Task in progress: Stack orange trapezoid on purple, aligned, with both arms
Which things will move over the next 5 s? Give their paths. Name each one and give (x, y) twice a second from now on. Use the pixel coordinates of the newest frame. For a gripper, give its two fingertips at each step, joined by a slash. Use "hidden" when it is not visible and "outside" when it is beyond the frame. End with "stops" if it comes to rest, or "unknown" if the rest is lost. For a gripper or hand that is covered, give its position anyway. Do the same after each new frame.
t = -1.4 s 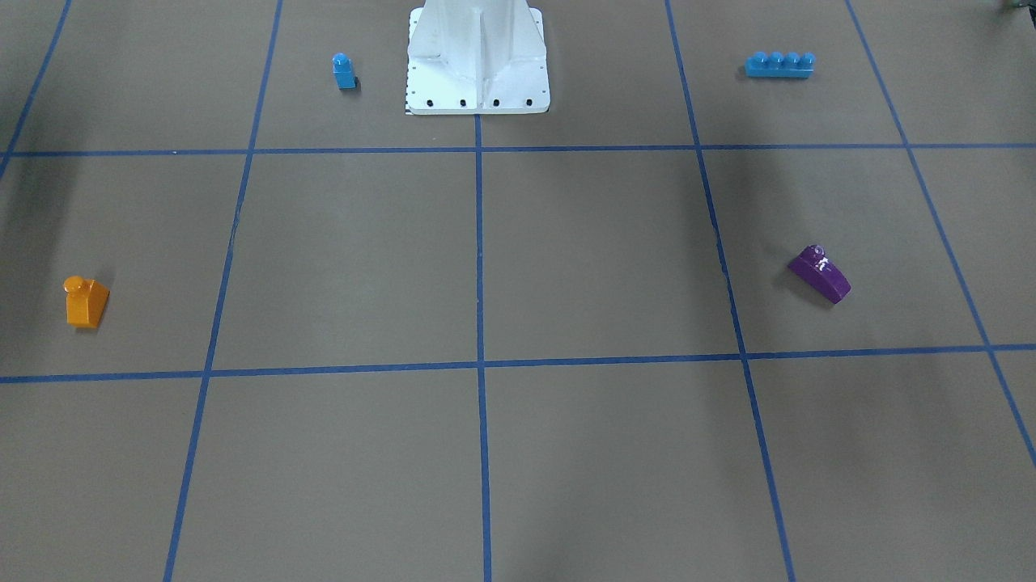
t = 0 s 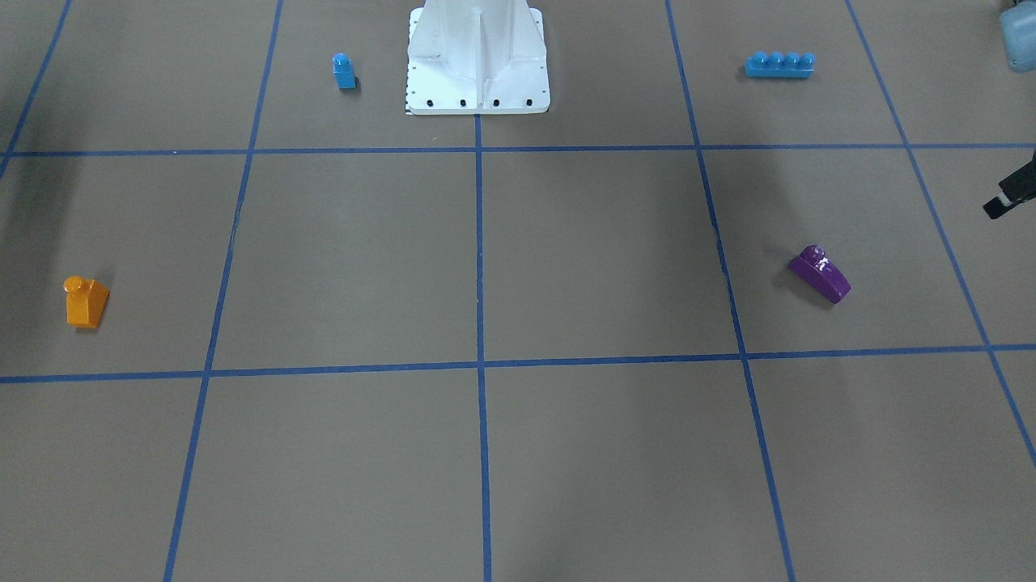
purple trapezoid block: (819, 273) (819, 273) (819, 273) (819, 273) (819, 273) (819, 273) (816, 275) (809, 277) (772, 278) (699, 282) (581, 290)
robot's left gripper: outside/(994, 213) (945, 214)/(908, 236) (868, 226)/(835, 253) (846, 240)/(814, 269) (837, 252)/(804, 280) (833, 260)/(800, 286) (823, 262)/(797, 282) (808, 265)/(794, 274) (800, 272)/(780, 274) (683, 272)/(661, 267) (566, 273)/(547, 264)

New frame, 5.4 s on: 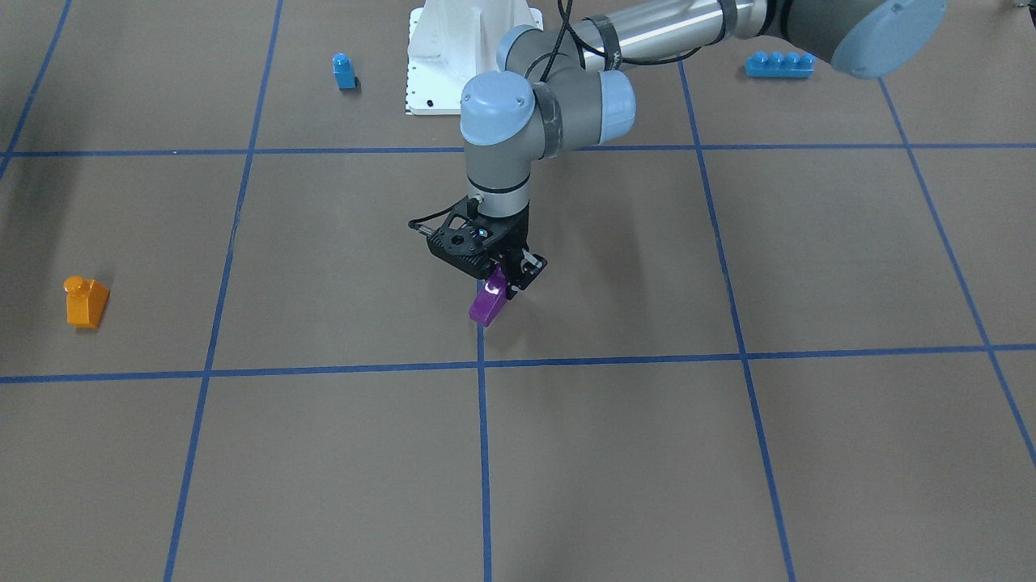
purple trapezoid block: (492, 296) (475, 308) (466, 315) stops
robot's left gripper: (510, 295)/(492, 285) (486, 305)/(469, 295) (484, 310)/(464, 298) (494, 326)/(457, 305) (506, 324)/(451, 293) (572, 290)/(507, 262) (607, 273)/(540, 247) (615, 269)/(548, 243) stops
robot's right gripper: outside outside outside outside outside (6, 266)/outside (92, 271)/(36, 270) (122, 290)/(65, 289) (126, 299)/(71, 298) (127, 302)/(82, 301) (119, 298)/(97, 298)

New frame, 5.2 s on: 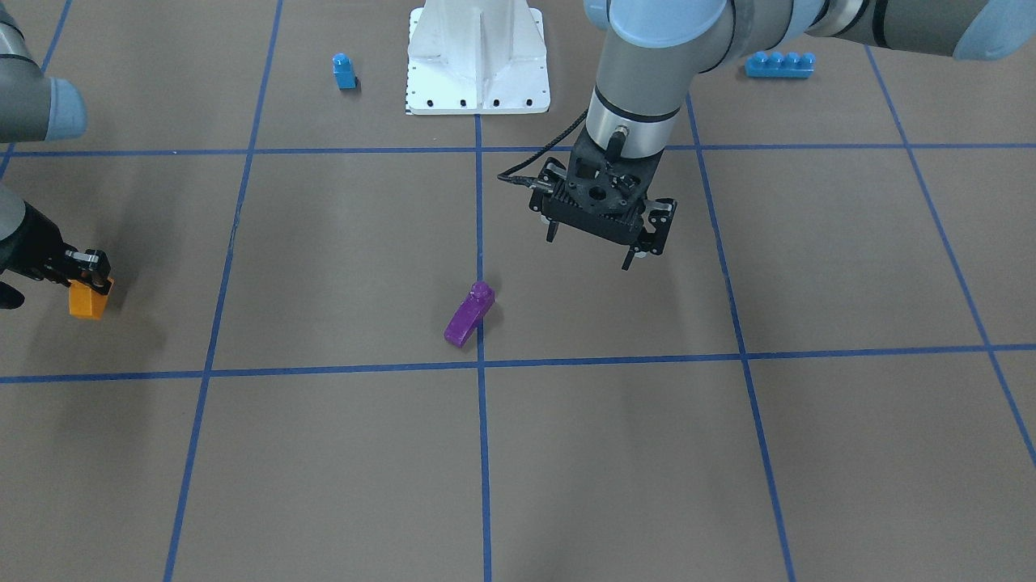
orange trapezoid block: (91, 294) (154, 307) (294, 319) (396, 309) (440, 304) (458, 301) (476, 298) stops
robot's left gripper: (622, 265)/(554, 239) (677, 281)/(605, 257) (850, 309)/(773, 287) (1025, 296)/(943, 277) outside/(974, 269) stops
robot's right gripper: (122, 291)/(101, 290) (180, 299)/(156, 296) (328, 312)/(305, 307) (436, 303)/(415, 293) (493, 305)/(476, 292) (507, 303)/(491, 289) (501, 300)/(485, 286) (498, 298)/(483, 284) stops

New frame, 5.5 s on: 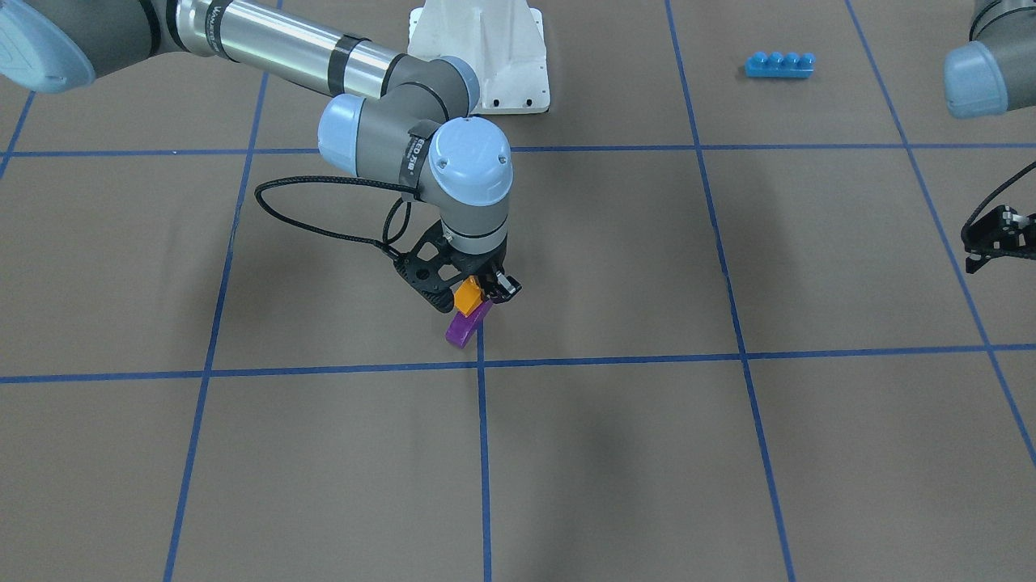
robot's left gripper: outside/(972, 269) outside/(972, 269) outside/(971, 269) outside/(971, 269) outside/(971, 270) outside/(978, 265) outside/(1034, 241) outside outside outside outside
robot's right gripper: (492, 296)/(477, 283) (493, 296)/(478, 282) (492, 296)/(477, 282) (493, 296)/(476, 281) (509, 302)/(465, 267) (421, 274)/(366, 245) (151, 277)/(81, 263) outside outside outside outside

